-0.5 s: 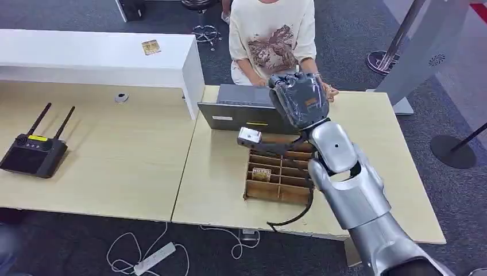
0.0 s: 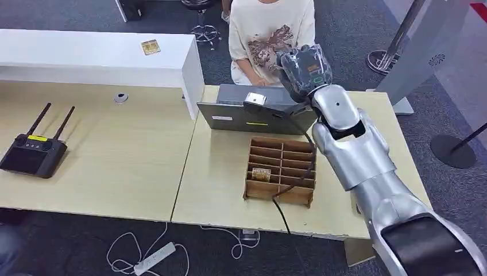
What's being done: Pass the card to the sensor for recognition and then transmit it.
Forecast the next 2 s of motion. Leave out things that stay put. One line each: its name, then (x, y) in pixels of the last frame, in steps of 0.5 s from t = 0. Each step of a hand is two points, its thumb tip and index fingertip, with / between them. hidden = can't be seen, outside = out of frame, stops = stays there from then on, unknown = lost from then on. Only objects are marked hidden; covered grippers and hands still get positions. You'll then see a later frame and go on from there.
robot hand: (282, 67)/(281, 55) (298, 61)/(299, 47) (299, 65)/(298, 43) (301, 68)/(297, 40) (303, 72)/(296, 37)
human hand on the right: (306, 85)/(312, 89) (300, 61)/(306, 65) (300, 66)/(306, 69) (300, 70)/(307, 72) (301, 75)/(307, 76)

